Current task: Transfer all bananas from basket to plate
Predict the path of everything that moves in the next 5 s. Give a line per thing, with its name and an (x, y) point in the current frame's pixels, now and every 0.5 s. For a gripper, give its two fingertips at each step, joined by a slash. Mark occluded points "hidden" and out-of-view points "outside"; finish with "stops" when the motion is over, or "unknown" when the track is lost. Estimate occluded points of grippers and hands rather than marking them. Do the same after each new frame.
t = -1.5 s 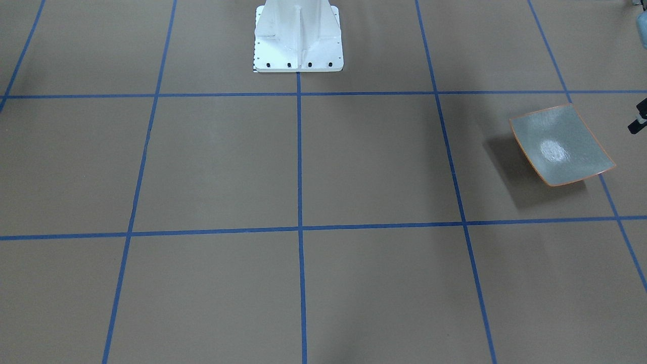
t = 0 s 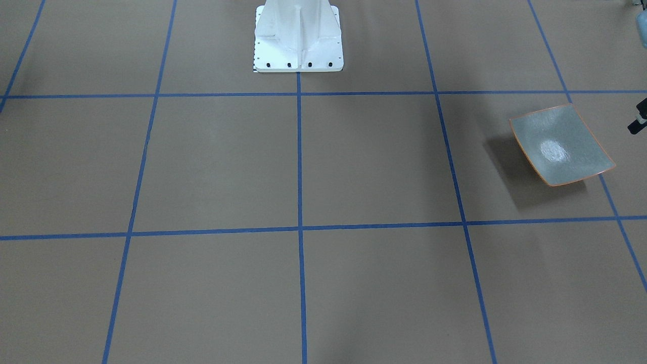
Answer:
curved yellow banana: hidden hidden hidden hidden hidden (72, 250) (173, 220) (281, 187) (307, 173) (332, 160) (347, 152)
robot's left gripper: outside/(631, 132) outside/(631, 132) outside/(632, 135) outside/(620, 153) (593, 179)/(562, 177) (530, 181)/(500, 182) (483, 176)/(453, 178) (452, 179)/(423, 184) (417, 173)/(386, 171) (385, 162)/(353, 155) (365, 152)/(335, 145)
robot's right gripper: outside outside outside outside outside (56, 214)/(37, 221) (206, 194)/(189, 200) (295, 152)/(280, 161) (333, 128)/(318, 139) (347, 119)/(332, 131) (350, 120)/(335, 132)

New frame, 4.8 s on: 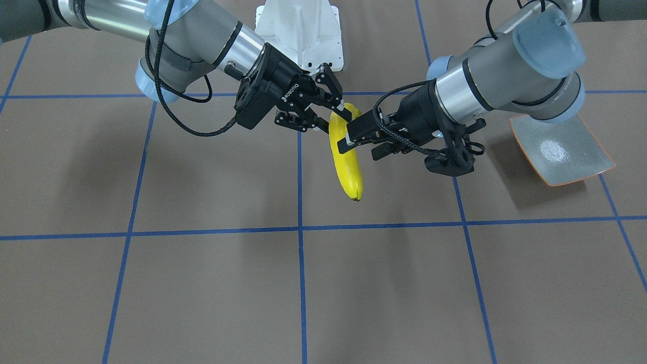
curved yellow banana: (347, 153) (347, 151) (347, 149) (360, 145) (410, 137) (463, 135) (521, 145) (548, 145) (562, 143) (562, 146) (561, 149)
robot's left gripper: (373, 156)/(341, 149) (359, 151)/(331, 144) (350, 150)/(329, 145) (345, 150)/(331, 146) (384, 144)/(372, 143) (470, 138)/(461, 140) (524, 152)/(517, 158) (549, 147)/(540, 154) (563, 145)/(553, 153) (576, 149)/(566, 157) (588, 143)/(565, 159)
robot's right gripper: (349, 120)/(335, 132) (352, 118)/(338, 130) (353, 115)/(339, 128) (347, 105)/(323, 128) (297, 98)/(271, 127) (228, 145)/(201, 164) (180, 189)/(150, 202) (155, 207)/(122, 217) (148, 212)/(115, 221) (148, 212)/(115, 221) (142, 214)/(108, 222)

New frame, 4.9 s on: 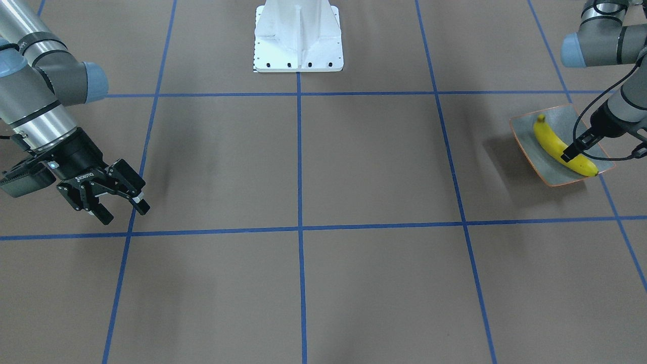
robot's left gripper: (588, 143)/(565, 159) (583, 147)/(558, 162) (573, 152)/(547, 164) (567, 155)/(542, 165) (566, 157)/(541, 167) (566, 157)/(541, 168) (566, 158)/(540, 168) (566, 158)/(539, 168) (570, 159)/(543, 167) (580, 161)/(551, 168) (581, 161)/(552, 168)
robot's right gripper: (145, 213)/(111, 222) (93, 220)/(58, 227) outside outside outside outside outside outside outside stops

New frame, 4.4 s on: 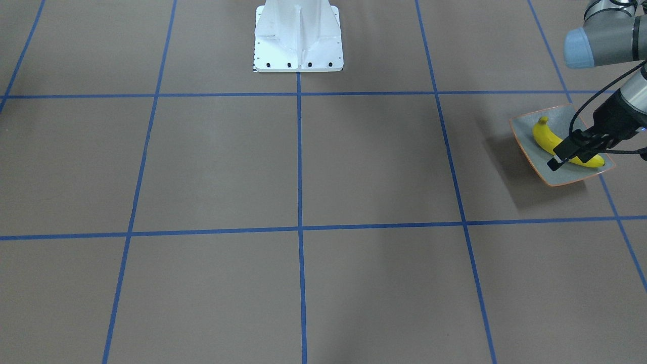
robot's left gripper: (580, 161)/(551, 167) (581, 161)/(552, 168) (580, 161)/(552, 168) (581, 161)/(552, 168) (580, 161)/(551, 168) (580, 161)/(551, 168) (579, 163)/(550, 170) (570, 182)/(542, 190) (538, 193)/(510, 201) (499, 190)/(472, 195) (479, 188)/(452, 193)
robot's right gripper: outside outside outside outside outside outside outside outside outside (59, 211)/(43, 215) (145, 206)/(128, 207)

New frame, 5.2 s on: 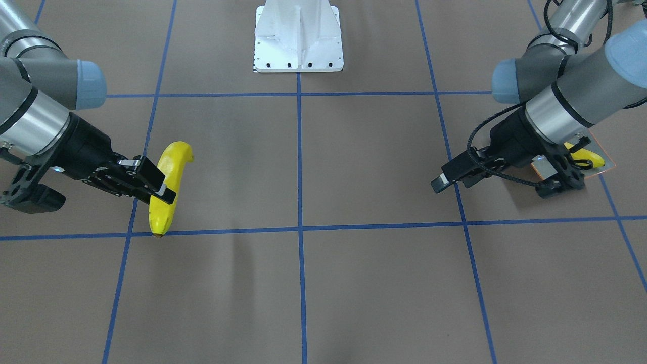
yellow banana: (168, 187) (205, 165) (243, 143) (271, 126) (276, 122) (280, 118) (283, 115) (284, 113) (286, 113) (288, 113) (375, 135)
robot's left gripper: (464, 184)/(435, 187) (410, 164)/(381, 157) (352, 138)/(324, 116) (328, 119)/(303, 89) (303, 105)/(280, 71) (297, 101)/(274, 66) (296, 103)/(275, 69) (289, 100)/(270, 69) (279, 93)/(269, 77) (281, 94)/(271, 78) (357, 116)/(348, 104)
robot's right gripper: (172, 199)/(156, 200) (232, 164)/(218, 168) (270, 142)/(256, 147) (278, 137)/(264, 142) (286, 131)/(272, 136) (289, 128)/(274, 133) (290, 123)/(276, 129) (291, 121)/(277, 127) (293, 119)/(276, 126) (280, 110)/(251, 126) (223, 128)/(199, 142)

